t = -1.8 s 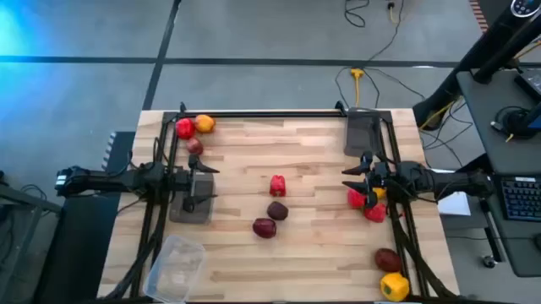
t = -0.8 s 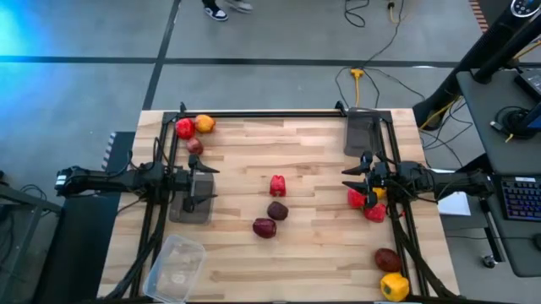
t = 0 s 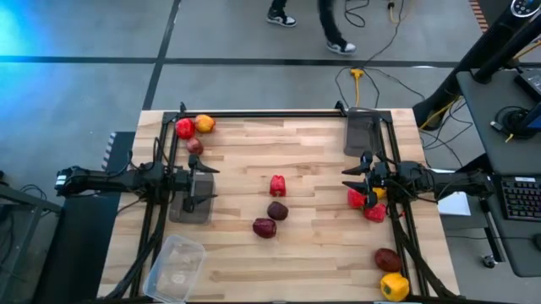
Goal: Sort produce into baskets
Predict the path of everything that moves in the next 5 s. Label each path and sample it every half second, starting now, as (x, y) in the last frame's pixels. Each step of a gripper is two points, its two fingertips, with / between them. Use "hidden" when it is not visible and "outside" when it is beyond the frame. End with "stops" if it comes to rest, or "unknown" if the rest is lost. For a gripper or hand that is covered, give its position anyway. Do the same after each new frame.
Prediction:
small red onion: (194, 147) (194, 147) (194, 147) (194, 147) (194, 147) (195, 147) (197, 146) (200, 143) (203, 164) (198, 187) (192, 190)
robot's left gripper: (220, 174)/(218, 196) (220, 174)/(218, 196) (204, 138)/(203, 143) (200, 132)/(210, 130) (185, 143)/(203, 133) (186, 149)/(204, 140) (190, 147)/(208, 139) (195, 144)/(206, 141) (202, 160)/(215, 162) (187, 185)/(201, 189) (184, 184)/(199, 186)

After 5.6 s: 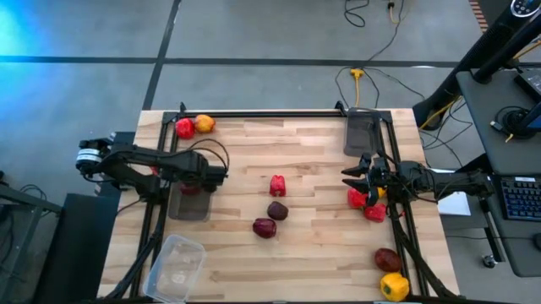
purple onion: (265, 228) (265, 228) (265, 228) (265, 228) (263, 228) hidden hidden hidden (196, 197) stops
robot's left gripper: (182, 178)/(200, 183) (246, 184)/(250, 204) (266, 213)/(265, 233) (270, 221)/(269, 241) (269, 225)/(268, 243) (254, 211)/(255, 228) (210, 176)/(222, 186) (195, 177)/(210, 181) (189, 175)/(207, 180) (249, 188)/(252, 209) (273, 200)/(272, 221)

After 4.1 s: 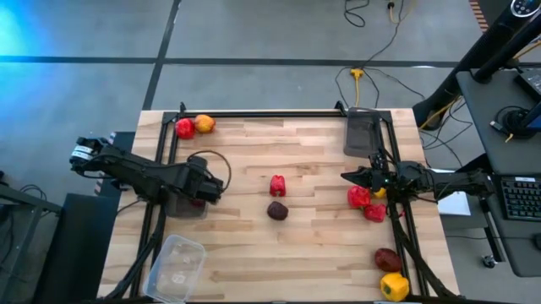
dark passion fruit: (277, 211) (277, 211) (277, 211) (277, 211) (277, 213) (269, 214) (250, 209) hidden hidden hidden hidden
robot's left gripper: (193, 173)/(211, 180) (255, 190)/(257, 211) (277, 202)/(275, 223) (280, 202)/(277, 222) (276, 207)/(275, 223) (270, 212)/(269, 225) (248, 207)/(249, 221) (193, 187)/(196, 200) (188, 173)/(195, 185) (188, 166)/(198, 184) (226, 170)/(235, 188)
robot's right gripper: (341, 177)/(340, 176) (345, 182)/(342, 182) (344, 182)/(341, 182) (341, 184)/(339, 183) (336, 182)/(336, 182) (333, 185)/(334, 184) (333, 180)/(334, 180) (332, 175)/(333, 175) (331, 173)/(331, 173) (322, 183)/(323, 181) (336, 233)/(339, 228)

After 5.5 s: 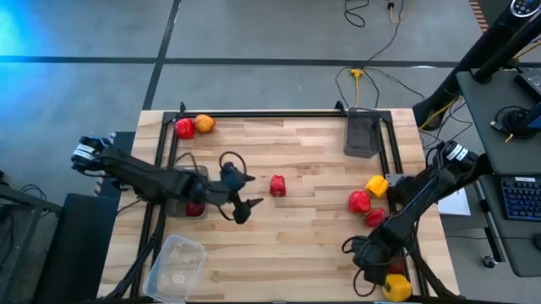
dark red mango: (393, 264) (393, 266) (394, 268) (395, 268) (383, 263) (362, 253) (359, 251) hidden (281, 224) (271, 224) (265, 227)
large yellow bell pepper: (396, 288) (384, 290) (372, 292) stops
robot's left gripper: (256, 180)/(263, 199) (258, 187)/(265, 206) (258, 188)/(265, 207) (258, 194)/(264, 213) (255, 191)/(263, 211) (254, 190)/(262, 210) (254, 191)/(262, 210) (240, 193)/(247, 213) (220, 196)/(224, 216) (214, 194)/(220, 212) (221, 194)/(227, 213)
robot's right gripper: (381, 279)/(384, 263) (374, 276)/(379, 260) (381, 275)/(391, 259) (385, 273)/(397, 257) (384, 273)/(393, 255) (356, 258)/(368, 244) (352, 262)/(361, 246) (325, 252)/(330, 236) (280, 235)/(278, 217) (261, 238)/(257, 220) (259, 238)/(255, 220)

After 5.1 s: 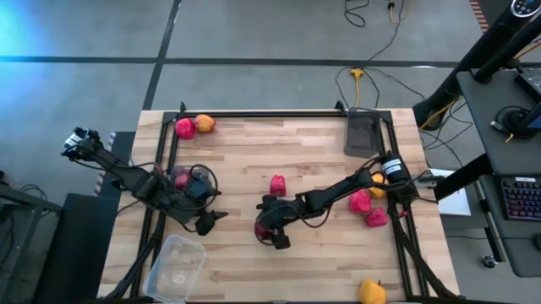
dark red mango: (265, 228) (259, 218) (257, 218) (262, 221) (265, 222) (266, 223) (258, 220) (235, 210) hidden hidden hidden
robot's left gripper: (222, 194)/(228, 214) (223, 200)/(229, 219) (230, 197)/(237, 215) (251, 208)/(255, 228) (262, 212)/(265, 232) (271, 214)/(274, 234) (272, 214)/(275, 226) (243, 204)/(245, 216) (180, 184)/(186, 194) (174, 193)/(184, 205) (187, 188)/(202, 203)
robot's right gripper: (259, 238)/(255, 220) (251, 226)/(250, 208) (250, 230)/(250, 210) (263, 231)/(263, 210) (265, 231)/(264, 211) (270, 233)/(269, 212) (274, 233)/(272, 213) (277, 230)/(276, 209) (271, 223)/(271, 201) (272, 228)/(272, 207) (305, 237)/(306, 215)

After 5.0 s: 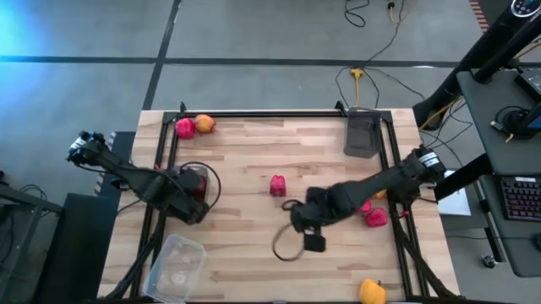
robot's left gripper: (187, 188)/(202, 203) (250, 210)/(259, 228) (233, 166)/(248, 183) (218, 128)/(233, 142) (212, 108)/(225, 122) (209, 114)/(216, 130) (207, 110)/(215, 123) (209, 105)/(216, 118) (202, 104)/(212, 116) stops
robot's right gripper: (305, 237)/(306, 215) (352, 241)/(356, 218) (327, 216)/(335, 196) (287, 199)/(294, 180) (292, 196)/(294, 175) (310, 175)/(317, 156) (311, 146)/(323, 131) (319, 127)/(332, 112) (334, 112)/(345, 94) (331, 107)/(342, 87) (329, 103)/(341, 84)

